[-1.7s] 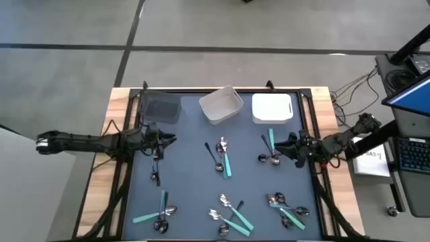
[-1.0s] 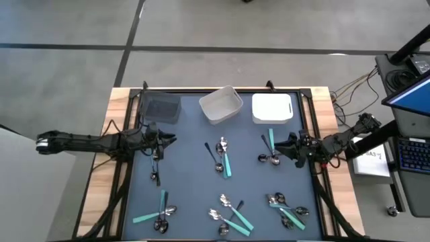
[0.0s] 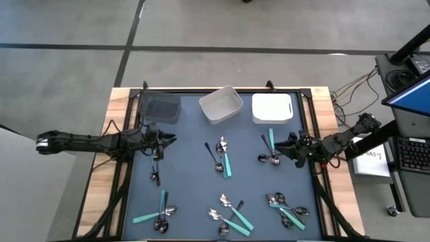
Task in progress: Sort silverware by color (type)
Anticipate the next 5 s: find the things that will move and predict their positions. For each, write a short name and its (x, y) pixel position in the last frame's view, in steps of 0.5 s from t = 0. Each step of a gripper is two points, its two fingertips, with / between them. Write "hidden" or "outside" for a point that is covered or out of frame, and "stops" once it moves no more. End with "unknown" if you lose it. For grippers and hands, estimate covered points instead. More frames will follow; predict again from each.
robot's right gripper: (272, 150)/(272, 147) (272, 149)/(272, 146) (273, 146)/(272, 143) (279, 130)/(282, 128) (284, 130)/(288, 131) (281, 139)/(285, 139) (276, 141)/(280, 140) (272, 142)/(277, 142) (270, 139)/(275, 139) (272, 139)/(274, 139) (270, 138)/(272, 138)

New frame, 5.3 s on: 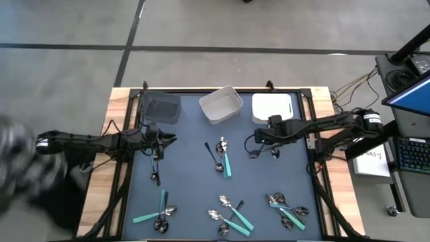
large spoon with wide mint handle: (274, 140) (275, 126) (276, 112) (275, 99) (274, 100) (270, 113) (270, 113) (270, 114) hidden hidden hidden
robot's left gripper: (176, 136)/(177, 138) (176, 136)/(177, 138) (176, 136)/(177, 138) (176, 136)/(177, 138) (176, 136)/(177, 138) (176, 133)/(177, 135) (171, 123)/(173, 125) (176, 133)/(177, 135) (170, 136)/(172, 138) (160, 135)/(163, 136) (155, 160)/(157, 161)
robot's right gripper: (270, 131)/(271, 131) (282, 130)/(284, 129) (278, 109)/(280, 109) (274, 94)/(275, 93) (272, 95)/(275, 93) (261, 89)/(266, 87) (250, 82)/(254, 81) (237, 97)/(241, 95) (234, 105)/(237, 104) (239, 108)/(242, 107) (239, 116)/(242, 114)

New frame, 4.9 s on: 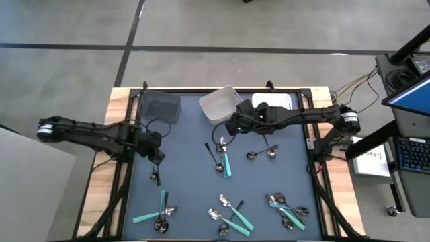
oval spoon with black handle: (157, 167) (157, 167) (157, 167) (157, 167) (166, 164) (180, 141) (173, 111) (168, 111) (163, 111) stops
robot's left gripper: (155, 156)/(158, 158) (158, 165)/(161, 167) (155, 164)/(160, 167) (156, 166)/(160, 168) (168, 168)/(168, 168) (186, 135)/(186, 135) (165, 99)/(165, 99) (157, 98)/(157, 98) (157, 107)/(159, 110) (161, 118)/(164, 120) (152, 147)/(156, 148)

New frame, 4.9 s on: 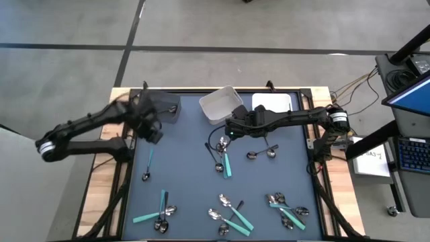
small spoon with thin teal handle: (148, 166) (148, 166) (148, 166) (148, 166) (148, 166) (148, 166) (148, 166) (159, 167) (179, 156) (202, 123) (221, 98)
robot's left gripper: (153, 141)/(156, 143) (156, 151)/(160, 152) (154, 156)/(158, 157) (160, 156)/(164, 157) (152, 161)/(156, 162) (148, 164)/(153, 164) (148, 166)/(150, 166) (155, 168)/(156, 168) (183, 156)/(183, 156) (201, 120)/(201, 120) (222, 101)/(222, 101)
robot's right gripper: (240, 119)/(244, 117) (240, 121)/(244, 118) (240, 122)/(244, 119) (240, 122)/(244, 119) (240, 122)/(244, 119) (240, 122)/(244, 119) (240, 122)/(244, 119) (240, 122)/(244, 119) (240, 122)/(244, 118) (242, 115)/(246, 112) (244, 111)/(248, 108)

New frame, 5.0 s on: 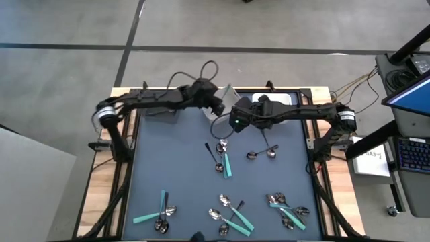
small spoon with thin teal handle: (221, 98) (222, 103) (220, 108) stops
large spoon with wide mint handle: (226, 157) (226, 157) (226, 157) (226, 157) (226, 157) (226, 157) (226, 157) (229, 156) (232, 135) (252, 117) (271, 105)
robot's left gripper: (222, 101)/(222, 101) (222, 102)/(222, 102) (217, 110)/(218, 111) (207, 142)/(207, 143) (202, 146)/(203, 147) (192, 135)/(193, 137) (182, 129)/(182, 130) (171, 124)/(172, 126) (168, 119)/(169, 120) (176, 116)/(177, 118) (178, 111)/(179, 112)
robot's right gripper: (244, 111)/(248, 108) (250, 109)/(254, 106) (250, 109)/(254, 106) (249, 118)/(253, 115) (241, 141)/(246, 139) (233, 149)/(237, 147) (224, 156)/(230, 153) (228, 155)/(231, 154) (229, 136)/(230, 136) (261, 104)/(261, 103) (271, 106)/(273, 103)

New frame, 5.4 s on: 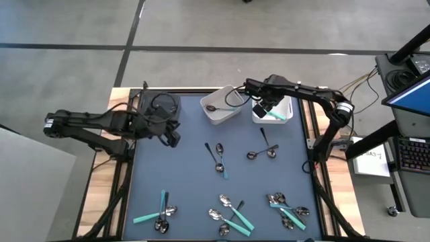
small spoon with thin teal handle: (222, 160) (222, 160) (222, 160) (222, 160) (223, 160) (226, 158) (225, 129) (223, 111) (222, 109) stops
robot's left gripper: (178, 123)/(180, 124) (179, 135)/(181, 137) (174, 141)/(175, 144) (168, 145)/(169, 148) (165, 146)/(166, 149) (165, 143)/(166, 146) (169, 140)/(171, 143) (172, 140)/(174, 143) (175, 139)/(177, 141) (176, 137)/(178, 140) (195, 146)/(194, 149)
robot's right gripper: (270, 105)/(275, 101) (249, 128)/(253, 125) (233, 156)/(238, 154) (222, 159)/(227, 157) (222, 159)/(226, 157) (227, 155)/(227, 155) (234, 127)/(234, 127) (219, 98)/(219, 98) (222, 98)/(222, 97) (224, 97)/(226, 93) (228, 111)/(231, 108)

